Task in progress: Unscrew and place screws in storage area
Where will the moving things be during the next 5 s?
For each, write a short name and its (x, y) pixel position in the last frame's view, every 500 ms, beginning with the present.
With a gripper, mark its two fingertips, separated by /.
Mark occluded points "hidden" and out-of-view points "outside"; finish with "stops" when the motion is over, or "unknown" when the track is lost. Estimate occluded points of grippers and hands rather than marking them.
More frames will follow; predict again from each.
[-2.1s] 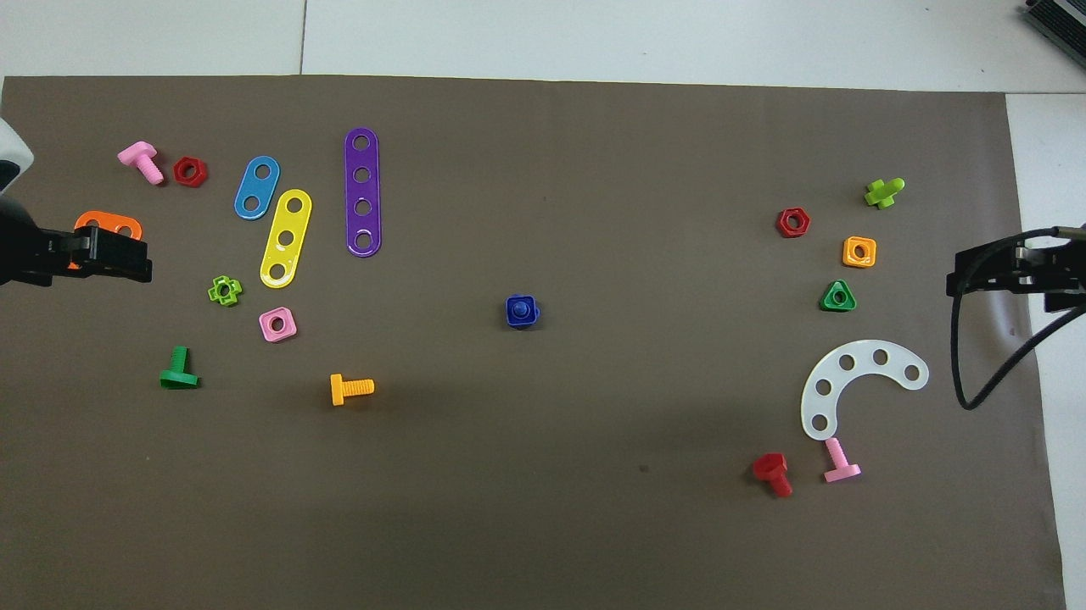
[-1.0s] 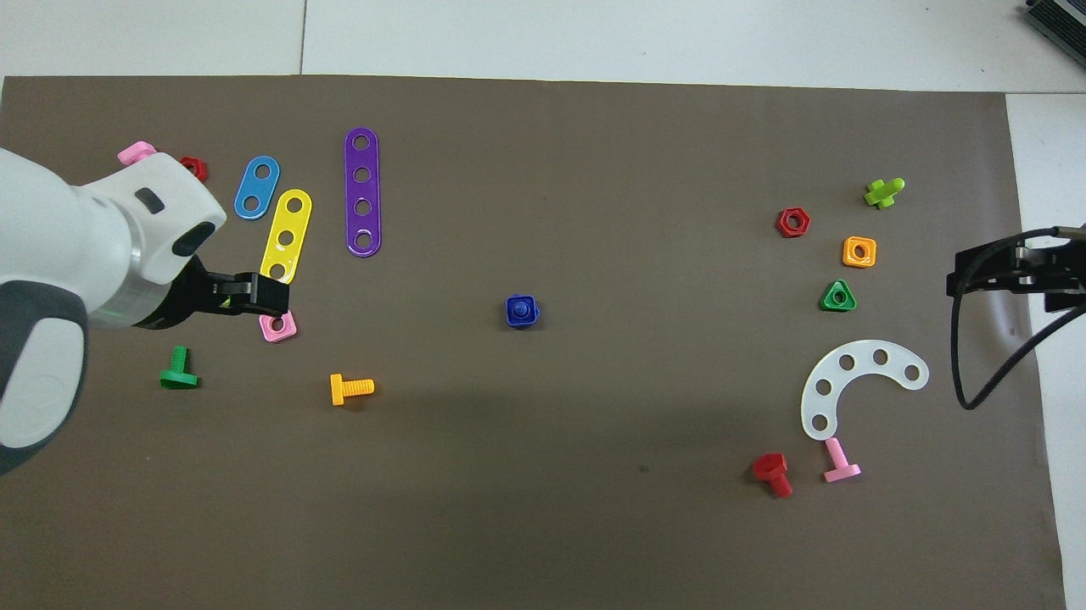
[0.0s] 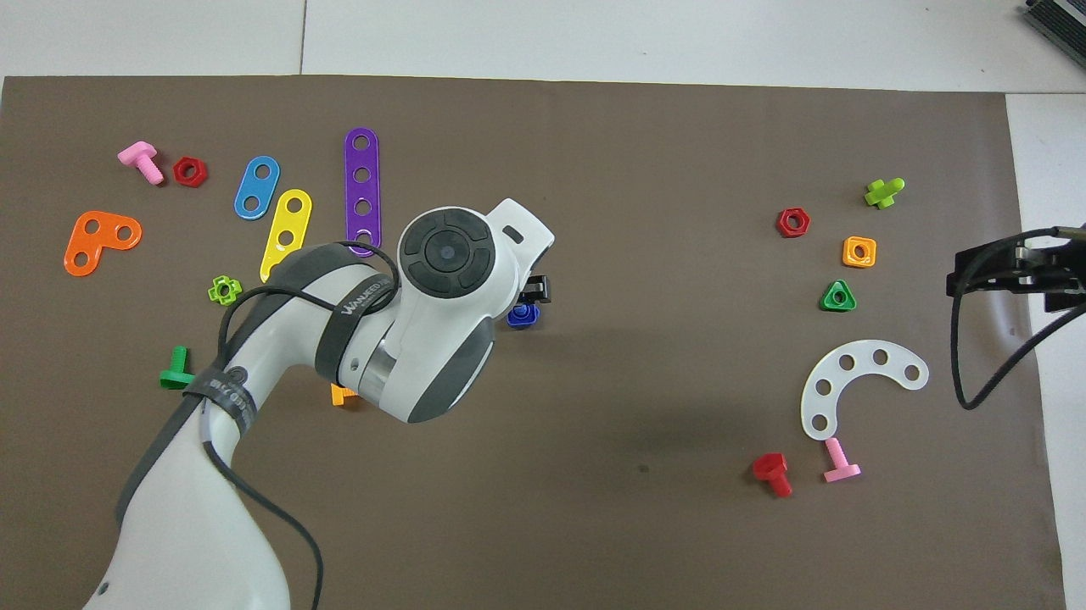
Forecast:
robot's left gripper: (526, 298)/(463, 303) (538, 290)/(481, 295) (540, 295)/(487, 300) (542, 305)/(491, 308) (544, 312)/(496, 315) (542, 314)/(497, 316) (541, 314)/(498, 316) stops

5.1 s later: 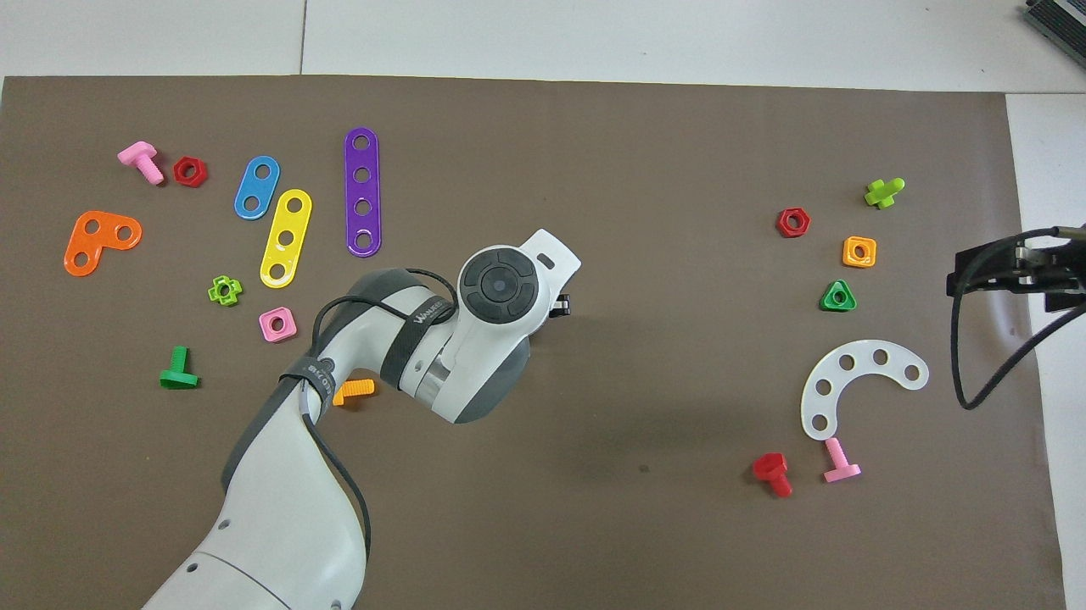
blue square nut: hidden hidden hidden hidden (468, 268) (383, 277) (360, 293) stops
robot's left gripper: (535, 313)/(506, 314) (535, 309)/(505, 310) (534, 306)/(504, 308) (535, 295)/(504, 297) (481, 266)/(449, 269) (388, 279)/(357, 276) (369, 290)/(328, 282) (288, 264)/(219, 256) (171, 286)/(85, 282) (137, 305)/(45, 301) (137, 302)/(45, 294)
robot's right gripper: (1045, 301)/(953, 287) (1045, 301)/(953, 287) (1045, 301)/(953, 287) (1045, 301)/(953, 287) (1045, 301)/(953, 287) (1045, 301)/(953, 287) (1045, 301)/(953, 287) (1042, 301)/(950, 287) (850, 273)/(766, 263) (621, 281)/(556, 267) (559, 311)/(499, 309)

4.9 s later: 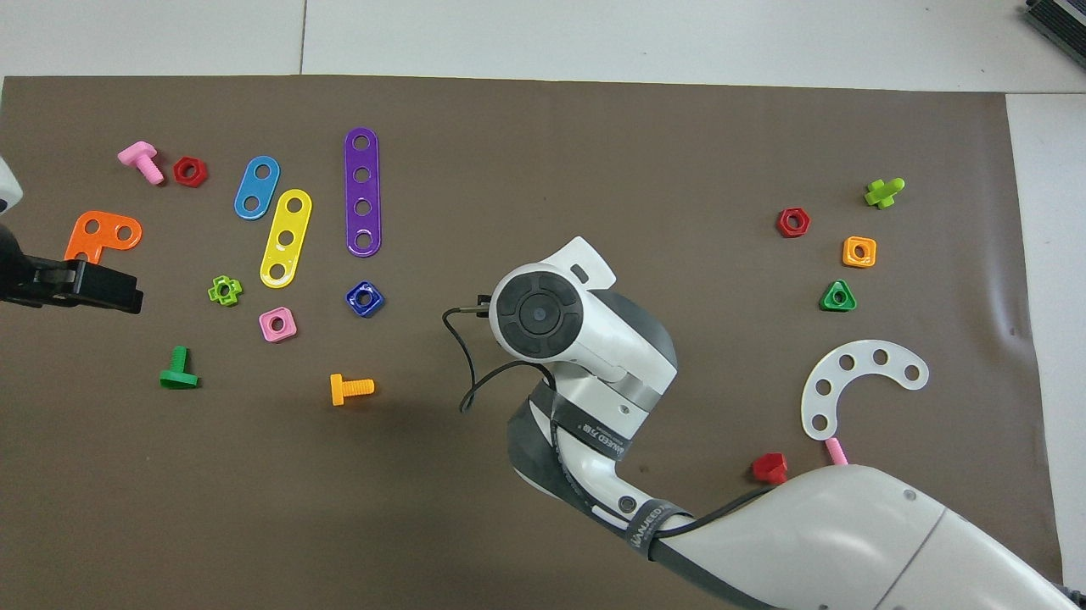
blue triangular-head screw: hidden hidden hidden hidden hidden hidden (712, 255) (777, 288) (769, 305) stops
robot's left gripper: (136, 303)/(43, 298) (132, 291)/(40, 283) (122, 262)/(27, 254) (127, 260)/(34, 251) (132, 280)/(41, 270) (135, 270)/(45, 260) (131, 252)/(39, 242) (130, 252)/(38, 242) (130, 272)/(41, 263) (136, 289)/(48, 281) (132, 289)/(44, 281)
robot's right gripper: (568, 309)/(506, 305) (546, 314)/(501, 313) (536, 305)/(499, 306) (528, 305)/(506, 305) (533, 299)/(521, 299) (594, 248)/(581, 246) (733, 242)/(719, 240) (785, 290)/(773, 289) (785, 302)/(762, 300) (868, 264)/(801, 257) (1039, 281)/(948, 265)

